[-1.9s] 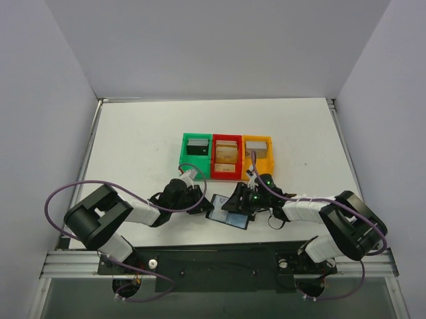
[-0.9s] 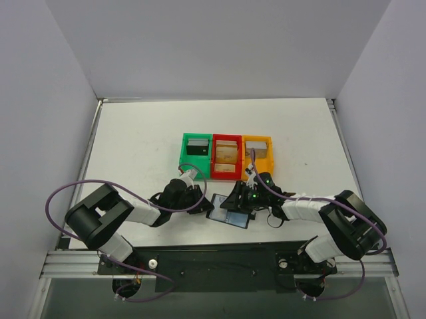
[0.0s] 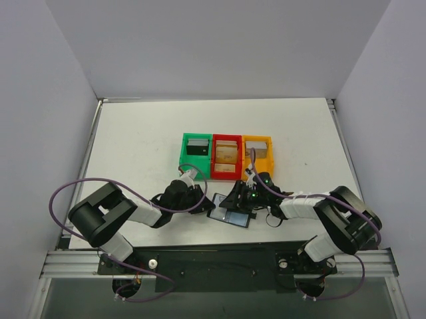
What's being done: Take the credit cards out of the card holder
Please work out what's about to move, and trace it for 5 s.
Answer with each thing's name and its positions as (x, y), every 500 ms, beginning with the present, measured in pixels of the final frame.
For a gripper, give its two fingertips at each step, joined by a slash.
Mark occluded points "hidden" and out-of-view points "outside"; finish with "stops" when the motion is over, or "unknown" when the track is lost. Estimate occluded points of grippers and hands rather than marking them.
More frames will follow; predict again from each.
silver credit card: (220, 207) (220, 207) (220, 207) (221, 207) (222, 209) (222, 209) (224, 208) (225, 209) (228, 209) (235, 209) (244, 199)
robot's left gripper: (213, 206)/(216, 206) (213, 206)/(215, 206) (213, 206)/(215, 206) (213, 207)/(216, 206) (211, 208)/(215, 207) (210, 208)/(211, 208) (210, 208)/(211, 208) (210, 208)/(211, 208) (210, 208)/(211, 208) (208, 208)/(211, 207) (206, 186)/(215, 185)
robot's right gripper: (219, 206)/(224, 208) (220, 203)/(223, 206) (218, 201)/(221, 204) (218, 202)/(221, 205) (219, 203)/(223, 206) (220, 202)/(223, 205) (222, 203)/(225, 205) (225, 206)/(227, 207) (228, 207)/(228, 207) (236, 209)/(236, 209) (247, 196)/(247, 196)

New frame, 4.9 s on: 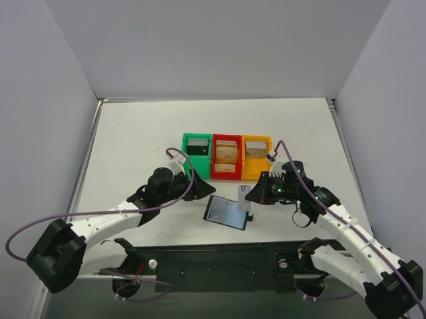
silver credit card: (244, 198) (240, 210) (237, 227) (238, 227) (239, 226) (240, 219) (240, 210) (240, 210) (240, 211) (245, 187) (254, 164)
robot's left gripper: (206, 190)/(215, 189) (213, 183)/(216, 188) (225, 204)/(223, 216) (229, 215)/(229, 223) (230, 222)/(230, 222) (230, 215)/(230, 215) (230, 209)/(230, 209) (230, 209)/(230, 209) (229, 205)/(229, 211) (187, 170)/(192, 177) (187, 177)/(193, 181)
robot's right gripper: (246, 197)/(246, 197) (239, 211)/(239, 211) (238, 227)/(238, 227) (238, 227)/(238, 227) (237, 227)/(238, 224) (241, 210)/(244, 208) (239, 208)/(240, 207) (239, 206)/(240, 205) (239, 208)/(239, 208) (246, 186)/(246, 186) (256, 151)/(256, 151)

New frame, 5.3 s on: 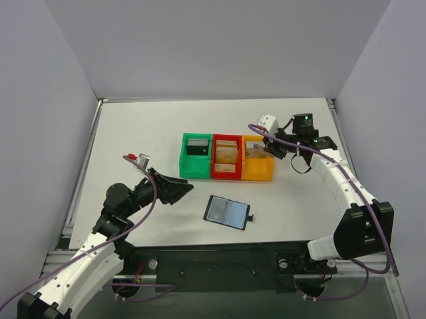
silver credit card: (260, 150) (255, 145) (248, 133) (237, 142) (220, 187) (215, 201) (214, 201) (215, 203) (217, 205) (218, 207) (226, 198)
robot's left gripper: (187, 181)/(193, 185) (188, 185)/(195, 188) (189, 186)/(195, 189) (181, 174)/(190, 181) (192, 172)/(193, 187) (200, 184)/(200, 195) (205, 198)/(205, 199) (206, 199)/(206, 199) (207, 203)/(207, 203) stops
robot's right gripper: (263, 149)/(263, 149) (257, 149)/(257, 149) (255, 146)/(255, 146) (231, 128)/(231, 128) (220, 189)/(220, 189) (217, 198)/(217, 198) (214, 197)/(214, 197) (211, 195)/(212, 193) (214, 201)/(215, 199) stops

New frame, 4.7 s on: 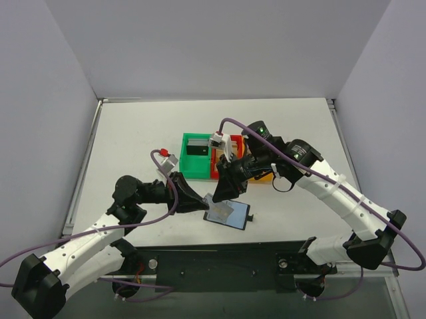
silver credit card: (218, 208) (229, 193) (236, 183) (254, 148) (256, 150) (255, 149) (255, 148) hidden hidden hidden hidden
robot's left gripper: (209, 206)/(209, 206) (209, 195)/(207, 210) (188, 170)/(193, 182) (189, 177)/(194, 185) (192, 181)/(196, 188) (193, 183)/(198, 190) (194, 185)/(199, 192) (194, 186)/(199, 193) stops
robot's right gripper: (213, 201)/(214, 199) (215, 198)/(215, 198) (241, 171)/(241, 171) (257, 149)/(257, 149) (256, 144)/(256, 144) (254, 150)/(254, 150) (253, 152)/(253, 152) (251, 153)/(251, 153) (251, 154)/(251, 154) (251, 151)/(252, 149) (251, 146)/(252, 145)

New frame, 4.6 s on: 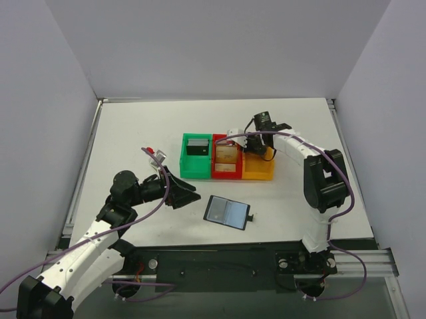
robot's left gripper: (195, 188)/(200, 195) (195, 188)/(201, 195) (195, 188)/(200, 195) (188, 184)/(198, 188) (187, 199)/(196, 194) (205, 210)/(216, 209) (205, 214)/(218, 213) (210, 212)/(223, 211) stops
robot's right gripper: (251, 151)/(252, 149) (251, 144)/(252, 142) (253, 129)/(254, 127) (230, 137)/(231, 136) (235, 189)/(245, 185) (236, 206)/(252, 204) (239, 214)/(253, 213) (242, 216)/(251, 215) (240, 210)/(248, 210) (239, 218)/(242, 217) (241, 220)/(242, 220)

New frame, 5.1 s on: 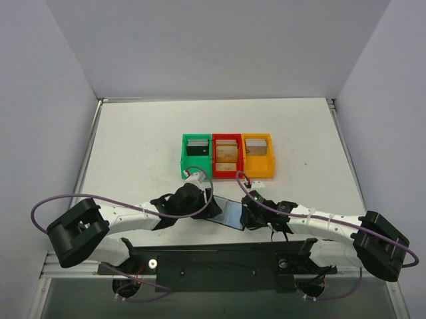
black card holder with clear sleeves: (227, 213) (227, 213) (227, 213) (227, 213) (227, 213) (227, 213) (227, 213) (231, 213) (238, 215) stops
robot's left gripper: (209, 211)/(222, 211) (215, 213)/(228, 212) (230, 219)/(241, 220) (225, 205)/(235, 207) (205, 206)/(218, 205) (207, 213)/(220, 212) (212, 214)/(224, 214) (217, 213)/(229, 214) (226, 215)/(236, 217) (226, 214)/(237, 216) (224, 211)/(235, 213)
robot's right gripper: (241, 220)/(242, 220) (241, 220)/(242, 220) (241, 220)/(242, 220) (241, 220)/(242, 220) (240, 220)/(242, 220) (240, 220)/(242, 220) (240, 220)/(242, 220) (242, 220)/(244, 220) (248, 221)/(252, 221) (249, 219)/(257, 219) (242, 207)/(248, 207)

